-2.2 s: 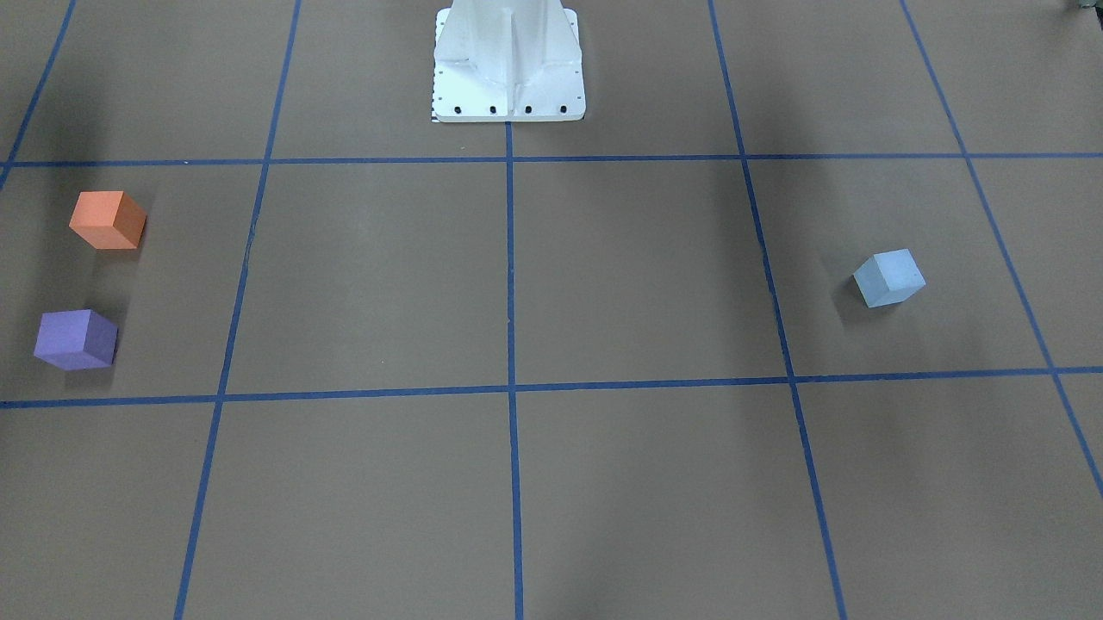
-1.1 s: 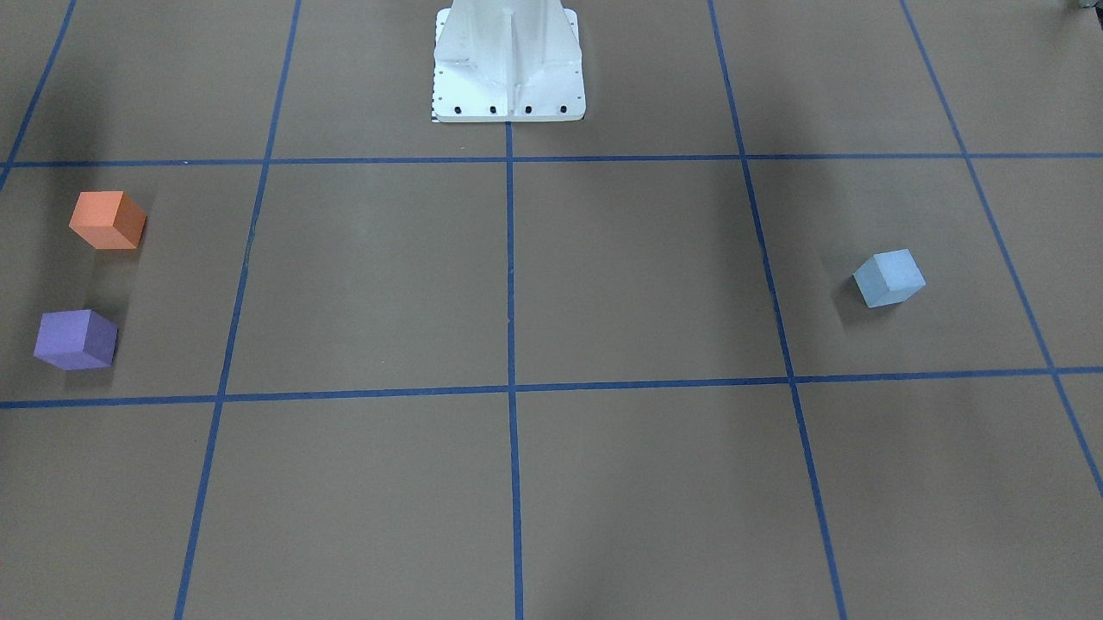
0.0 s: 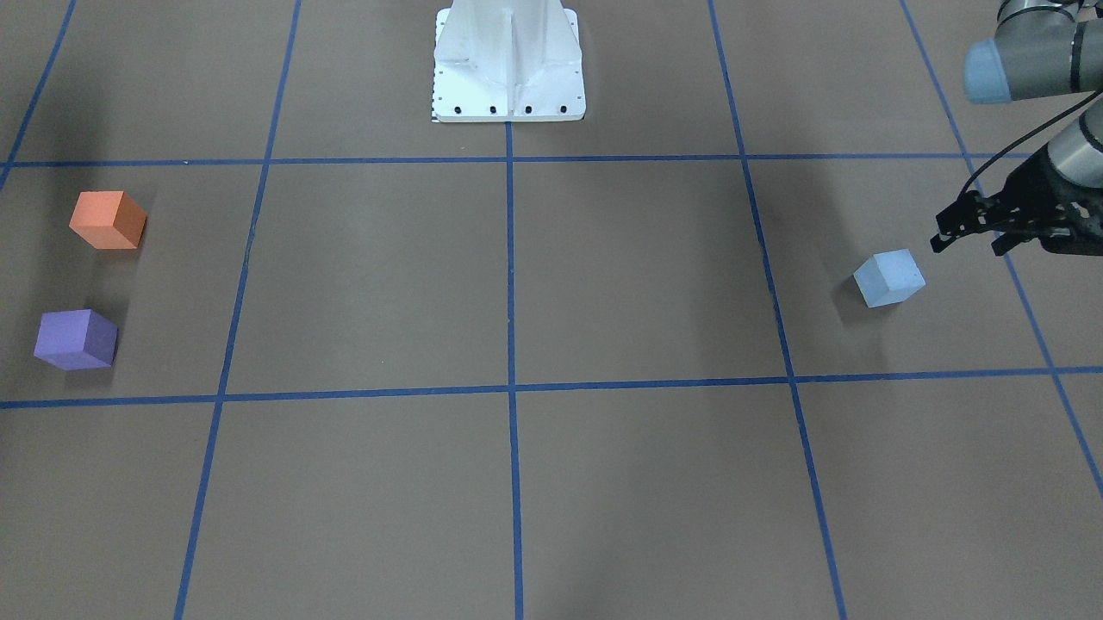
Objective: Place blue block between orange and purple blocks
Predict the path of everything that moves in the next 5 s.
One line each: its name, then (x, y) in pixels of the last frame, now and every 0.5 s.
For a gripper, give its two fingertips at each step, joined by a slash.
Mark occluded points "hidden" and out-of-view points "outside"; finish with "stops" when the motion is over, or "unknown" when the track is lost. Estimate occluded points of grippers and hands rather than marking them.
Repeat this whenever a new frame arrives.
light blue block: (889, 277) (889, 277) (889, 277) (883, 280) (824, 281) (705, 277) (586, 274) (557, 281) (531, 287) (510, 293) (510, 293)
robot's left gripper: (988, 252)/(930, 249) (928, 261)/(872, 264) (921, 270)/(866, 274) (904, 279)/(855, 282) (863, 291)/(829, 290) (758, 299)/(721, 296) (602, 274)/(565, 273) (532, 288)/(497, 288) (535, 287)/(477, 286) (596, 243)/(526, 239) (821, 239)/(745, 224)
robot's right gripper: outside outside outside outside outside outside outside outside outside outside (30, 229)/outside

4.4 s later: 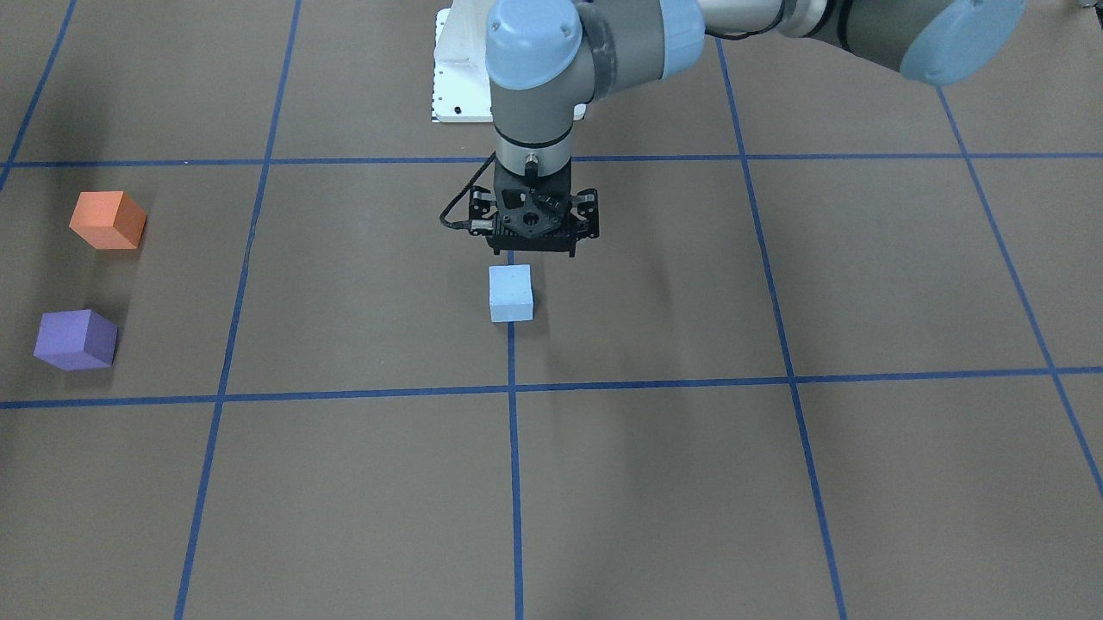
light blue block: (510, 293) (510, 293) (510, 293) (510, 293) (510, 293) (510, 293) (499, 292) (451, 287) (395, 281) (196, 256) (84, 252)
robot's left gripper: (568, 255)/(500, 253) (761, 234)/(687, 222) (1038, 249)/(957, 226) outside outside outside outside outside outside stops
robot's right gripper: outside outside (206, 239)/(135, 248) (427, 226)/(362, 230) (527, 265)/(464, 266) (536, 289)/(477, 292) (537, 294)/(483, 298) (528, 294)/(493, 296) (417, 276)/(376, 280) (235, 253)/(191, 255) (106, 249)/(64, 250)

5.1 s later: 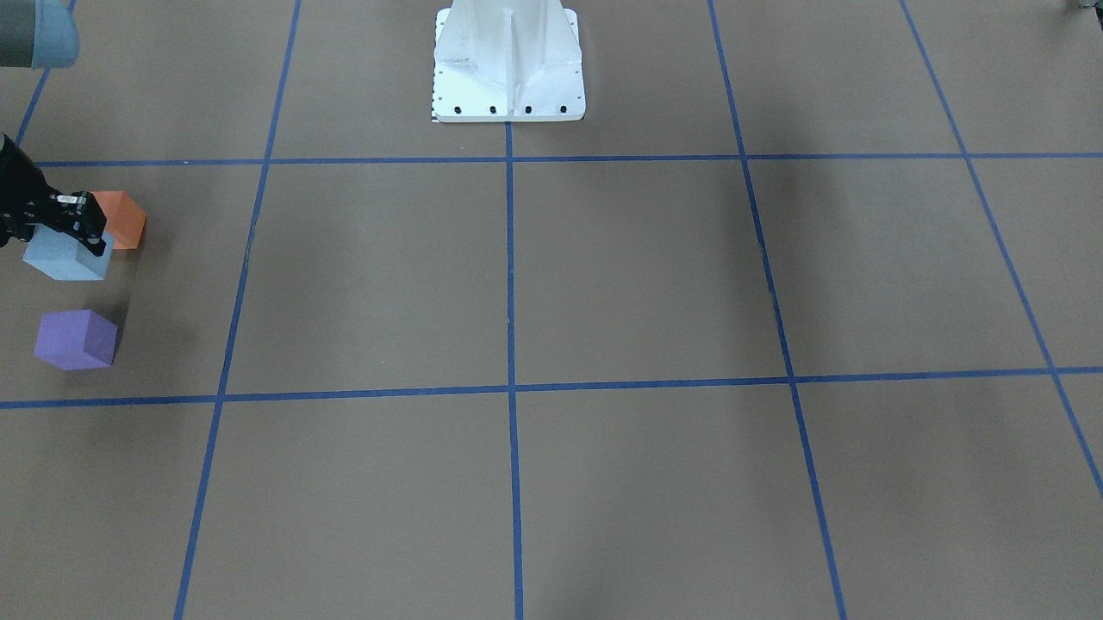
light blue block: (69, 251) (82, 263) (95, 274) stops
robot's right gripper: (101, 253)/(60, 253) (114, 274)/(77, 274) (123, 275)/(85, 276) (132, 265)/(68, 269) (44, 248)/outside outside outside outside outside outside outside

